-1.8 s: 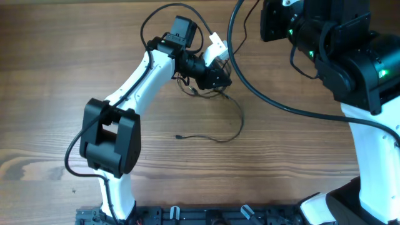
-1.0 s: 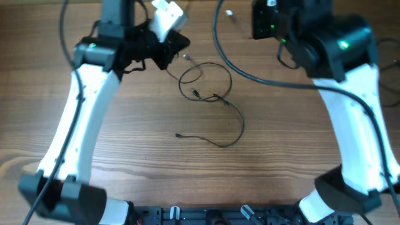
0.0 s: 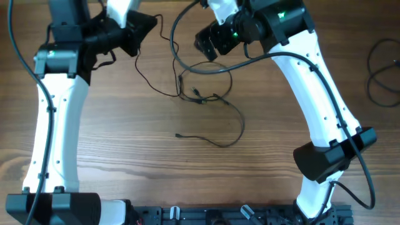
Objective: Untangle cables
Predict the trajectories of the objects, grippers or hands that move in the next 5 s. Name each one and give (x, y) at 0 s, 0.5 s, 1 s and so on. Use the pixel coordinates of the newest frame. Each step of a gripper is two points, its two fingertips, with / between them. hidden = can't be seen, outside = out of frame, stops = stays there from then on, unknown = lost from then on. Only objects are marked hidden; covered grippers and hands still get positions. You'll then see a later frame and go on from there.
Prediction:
thin black cable with silver plug: (166, 67) (170, 82) (179, 94) (179, 94) (179, 94) (179, 94) (178, 94) (175, 96) (175, 96) (175, 96) (172, 98)
robot's left gripper: (156, 21)/(156, 21) (162, 24)/(164, 27) (142, 16)/(153, 23) (133, 22)/(144, 26) (134, 25)/(144, 28) (135, 30)/(145, 34) (135, 30)/(145, 34) (135, 30)/(145, 34) (136, 32)/(145, 36) (136, 34)/(145, 38) (133, 37)/(143, 39)
robot's right gripper: (195, 47)/(220, 25) (190, 77)/(203, 53) (196, 67)/(219, 49) (181, 84)/(208, 74) (184, 88)/(212, 83) (172, 91)/(198, 85) (180, 88)/(207, 82) (169, 91)/(195, 85) (172, 90)/(197, 83) (172, 91)/(197, 83) (187, 85)/(187, 85)

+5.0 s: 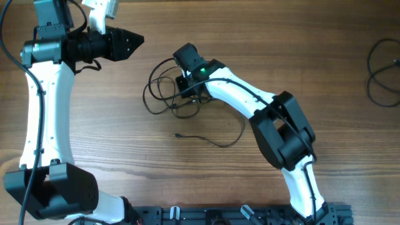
thin black cable with silver plug: (172, 98) (179, 85) (230, 63) (291, 73) (352, 93) (364, 110) (375, 121) (383, 129) (383, 129) (384, 130) (384, 133)
robot's left gripper: (133, 37)/(143, 39) (132, 39)/(142, 41) (129, 42)/(139, 44) (129, 45)/(140, 46) stops
robot's right gripper: (187, 85)/(187, 85) (192, 65)/(192, 65) (246, 5)/(247, 5) outside outside outside outside outside outside outside outside

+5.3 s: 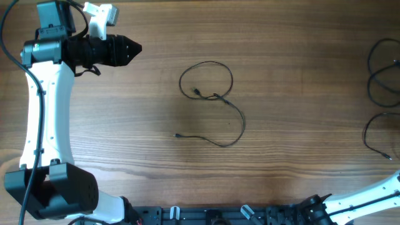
robot's left gripper: (129, 46)/(141, 48) (129, 45)/(141, 47) (116, 49)/(132, 49) (108, 53)/(126, 52) (118, 56)/(136, 59) (117, 57)/(136, 60) (117, 58)/(136, 61) stops
robot's right gripper: outside outside (357, 34)/(396, 51) (273, 49)/(310, 39) (247, 60)/(275, 48) (215, 71)/(243, 63) (212, 70)/(242, 73) (213, 90)/(241, 95) (210, 96)/(237, 102) (210, 96)/(236, 103) (224, 100)/(224, 100)

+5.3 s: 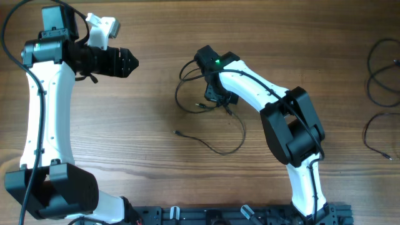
looped black cable: (211, 111) (222, 65) (241, 53) (334, 28) (366, 33) (376, 30) (389, 34) (387, 30) (387, 33) stops
robot's left gripper: (117, 60)/(138, 63) (116, 59)/(138, 63) (116, 58)/(139, 62) (116, 59)/(139, 61) (122, 59)/(142, 60) (130, 63)/(151, 64) (145, 60)/(166, 63) (143, 58)/(166, 62) (140, 57)/(168, 62) (135, 51)/(164, 58) (126, 40)/(156, 43)
robot's right gripper: (223, 100)/(224, 100) (241, 52)/(242, 52) (265, 38)/(265, 38) outside outside outside outside outside outside outside outside

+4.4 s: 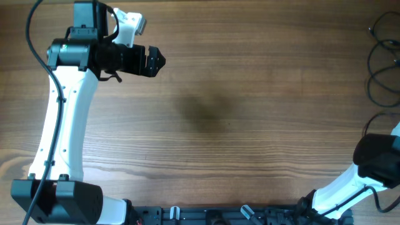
robot's left gripper: (136, 55)/(164, 62) (129, 40)/(159, 45) (112, 43)/(144, 40) (102, 44)/(134, 37) (113, 30)/(148, 28) (121, 19)/(155, 19) (130, 30)/(161, 32) stops
robot's right gripper: outside outside (383, 39)/outside (300, 30)/(343, 33) (256, 20)/(294, 20) (247, 18)/(281, 18) (241, 37)/(273, 38) stops

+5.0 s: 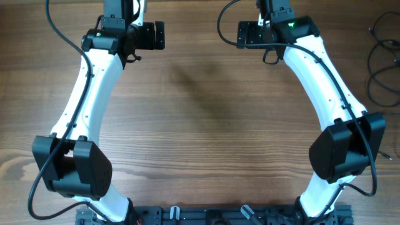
robot's left gripper: (130, 31)/(162, 33) (131, 32)/(162, 32) (123, 66)/(156, 67) (109, 106)/(142, 105) (108, 116)/(141, 115) (108, 120)/(141, 119) (106, 117)/(139, 116) (108, 120)/(140, 118) (107, 119)/(140, 119) stops

